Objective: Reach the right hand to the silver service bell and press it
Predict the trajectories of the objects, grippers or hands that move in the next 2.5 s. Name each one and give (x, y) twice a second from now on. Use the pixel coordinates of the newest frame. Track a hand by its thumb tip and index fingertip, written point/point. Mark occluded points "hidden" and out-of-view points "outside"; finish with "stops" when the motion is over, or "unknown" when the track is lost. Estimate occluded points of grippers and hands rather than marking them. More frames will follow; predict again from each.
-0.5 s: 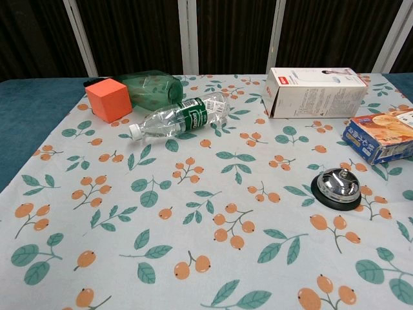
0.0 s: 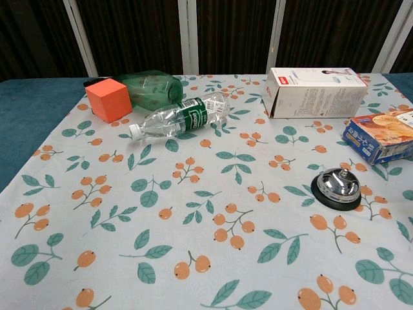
robot hand with orange fingertips: outside (405, 170)/(359, 135) (390, 189)/(346, 157) (386, 196)/(341, 165) (390, 208)/(345, 171) (388, 181)/(347, 149)

